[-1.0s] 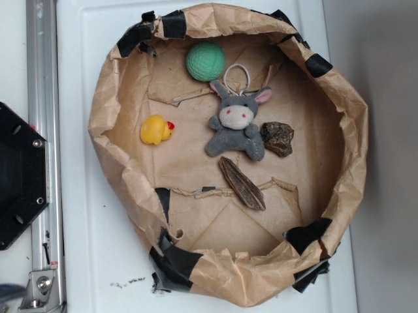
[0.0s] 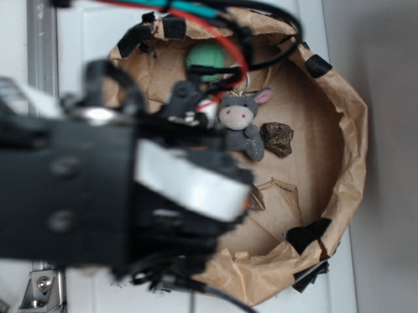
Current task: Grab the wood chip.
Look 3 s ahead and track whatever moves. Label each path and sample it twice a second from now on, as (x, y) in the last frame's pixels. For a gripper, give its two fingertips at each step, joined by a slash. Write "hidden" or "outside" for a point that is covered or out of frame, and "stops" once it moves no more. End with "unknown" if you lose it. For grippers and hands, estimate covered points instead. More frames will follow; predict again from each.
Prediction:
green ball: (205, 61) (205, 61) (205, 61) (207, 59) (209, 57) (209, 54) hidden
gray plush donkey: (237, 122) (237, 122) (237, 122) (240, 120) (242, 118) (243, 114) hidden
black robot gripper: (197, 147)/(178, 215) (244, 140)/(224, 200) (250, 155)/(226, 202) (257, 161)/(231, 206) (264, 167)/(236, 210) (257, 177)/(242, 197) (302, 104)/(290, 123)

